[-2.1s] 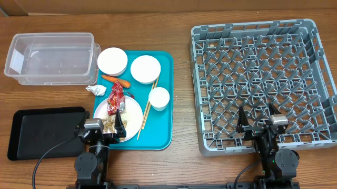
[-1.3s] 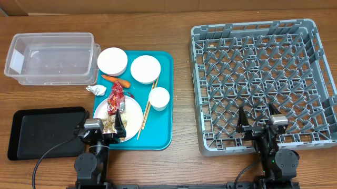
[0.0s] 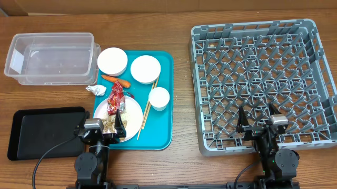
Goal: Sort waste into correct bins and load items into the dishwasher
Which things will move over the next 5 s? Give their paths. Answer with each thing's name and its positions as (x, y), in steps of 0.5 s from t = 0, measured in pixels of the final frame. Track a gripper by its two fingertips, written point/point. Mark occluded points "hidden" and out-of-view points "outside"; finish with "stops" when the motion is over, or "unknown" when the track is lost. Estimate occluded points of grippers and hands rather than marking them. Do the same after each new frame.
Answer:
red wrapper: (116, 99) (116, 99) (116, 99) (116, 99) (116, 99) (116, 99) (116, 99) (116, 99) (116, 99) (116, 93) (115, 83)
robot's left gripper: (89, 112)/(117, 110) (87, 111)/(116, 109) (81, 106)/(111, 101) (85, 92)/(114, 87) (79, 97)/(103, 87) (87, 92)/(98, 87) (91, 91)/(95, 90) (81, 64)/(81, 64) (60, 56)/(71, 51) (104, 85)/(116, 82) (112, 92)/(121, 90)
robot's right gripper: (239, 109)/(268, 105) (241, 108)/(269, 106) (247, 101)/(278, 100) (241, 97)/(270, 96) (239, 98)/(267, 97) stops

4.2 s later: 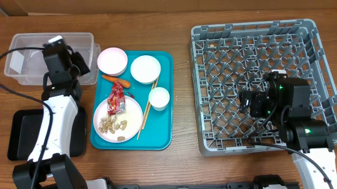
red wrapper: (116, 99) (115, 89) (115, 79) (108, 71) (75, 72) (67, 73) stops
white cup: (159, 99) (159, 99) (159, 99) (159, 99) (159, 99) (159, 99) (159, 99) (162, 66) (178, 67) (192, 72) (199, 73)
robot's left gripper: (69, 62)/(80, 57) (107, 88)/(121, 85) (117, 90)/(117, 90) (94, 58)/(94, 58) (49, 62)/(63, 55) (99, 73)/(109, 69) (146, 90)/(156, 90) (150, 73)/(150, 73) (175, 67)/(175, 67) (187, 74)/(187, 74) (194, 73)/(194, 73)
robot's right gripper: (239, 98)/(267, 98) (239, 98)/(267, 98) (239, 98)/(267, 98) (239, 98)/(267, 98) (239, 99)/(267, 99) (239, 100)/(267, 99) (239, 100)/(267, 100) (240, 96)/(268, 96) (207, 83)/(221, 68) (204, 88)/(213, 69) (203, 87)/(208, 74)

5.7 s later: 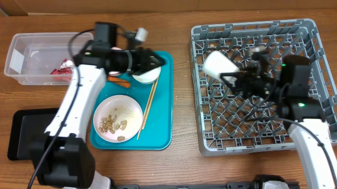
white cup: (220, 66) (286, 99) (310, 116) (309, 119) stops
robot's left gripper: (158, 64)/(164, 61) (105, 70)/(117, 66) (100, 71)/(113, 67) (100, 72)/(113, 67) (99, 74)/(112, 70) (92, 84)/(108, 79) (63, 91)/(80, 83) stops
robot's right gripper: (221, 78)/(232, 73) (302, 94)/(318, 105) (304, 112)/(324, 130) (302, 96)/(324, 117) (254, 79)/(277, 86) (176, 62)/(196, 52) (150, 42)/(173, 34) (156, 62)/(170, 59) (155, 74)/(162, 72) (156, 74)/(163, 73) (159, 72)/(159, 72)

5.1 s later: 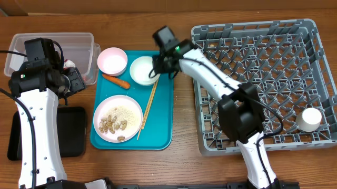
white bowl: (145, 71) (209, 41) (313, 50) (280, 51) hidden (272, 52) stops
wooden chopstick: (151, 102) (151, 102) (151, 102) (151, 102) (151, 102) (151, 102) (151, 102) (154, 103) (169, 97) (187, 79) hidden
robot's right gripper: (162, 68)/(162, 68) (264, 29)/(264, 29) (324, 58)/(325, 58) (267, 59)/(278, 61) (218, 51)/(242, 54) (151, 93)/(168, 92) (152, 102)/(163, 102) (153, 104)/(163, 104) (163, 108)/(164, 108) (208, 83)/(209, 83) (205, 102)/(215, 100)

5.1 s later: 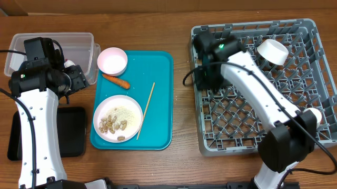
pink bowl: (112, 61) (112, 61) (112, 61) (112, 61) (112, 61) (112, 61) (112, 61) hidden hidden hidden (145, 83)
wooden chopstick: (146, 111) (146, 111) (146, 112) (170, 103) (194, 95) (203, 97) (208, 102) (211, 103) stops
robot's left gripper: (65, 89)/(83, 80) (65, 89)/(84, 80) (65, 89)/(84, 80) (65, 89)/(84, 80) (65, 89)/(84, 80) (65, 89)/(84, 80) (65, 89)/(84, 80) (100, 52)/(119, 49) (113, 61)/(129, 59) (136, 67)/(136, 67) (158, 90)/(166, 92)
robot's right gripper: (202, 89)/(214, 87) (146, 94)/(157, 93) (150, 102)/(158, 102) (162, 103)/(163, 103) (182, 86)/(182, 86) (210, 86)/(210, 86) (204, 87)/(212, 85) (237, 65)/(253, 66) (275, 74)/(292, 80) stops

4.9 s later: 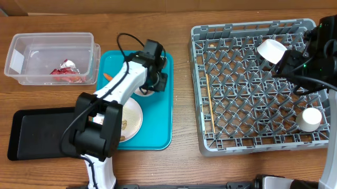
pink bowl: (144, 82) (146, 83) (146, 83) (147, 85) (186, 72) (242, 47) (248, 50) (254, 54) (255, 55) (254, 56) (252, 57)
robot's left gripper: (157, 87)/(162, 88) (136, 64)/(148, 65) (70, 69)/(84, 64) (71, 69)/(85, 64) stops
robot's right gripper: (275, 73)/(292, 79) (270, 68)/(287, 73) (171, 65)/(184, 61) (159, 84)/(166, 82) (193, 66)/(193, 66) (296, 52)/(296, 52) (278, 68)/(279, 68) (258, 66)/(258, 66) (263, 67)/(263, 67) (265, 64)/(265, 64) (254, 72)/(256, 72)

